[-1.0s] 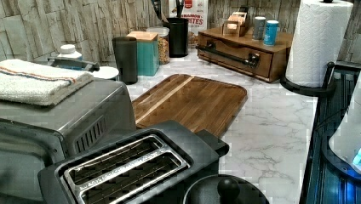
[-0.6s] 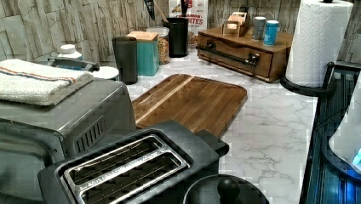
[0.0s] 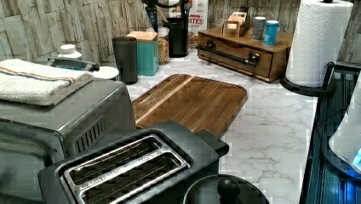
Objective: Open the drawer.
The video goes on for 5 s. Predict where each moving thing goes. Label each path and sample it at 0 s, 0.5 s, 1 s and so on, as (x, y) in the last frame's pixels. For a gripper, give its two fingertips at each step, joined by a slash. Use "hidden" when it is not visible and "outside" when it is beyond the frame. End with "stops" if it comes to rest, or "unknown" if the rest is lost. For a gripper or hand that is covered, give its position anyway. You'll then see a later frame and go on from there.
wooden drawer with black handle: (246, 51) (246, 51) (246, 51) (246, 51) (246, 51) (246, 51) (246, 51) (246, 51) (246, 51) (244, 52) (235, 55)
black robot gripper: (156, 32)/(186, 28) (171, 35)/(198, 32) (202, 32)/(226, 28) (210, 33)/(231, 28) (212, 46)/(230, 38) (212, 55)/(229, 47) (210, 63)/(227, 54) (210, 70)/(228, 61) (210, 70)/(228, 62) (207, 70)/(224, 62) (195, 74)/(213, 66)

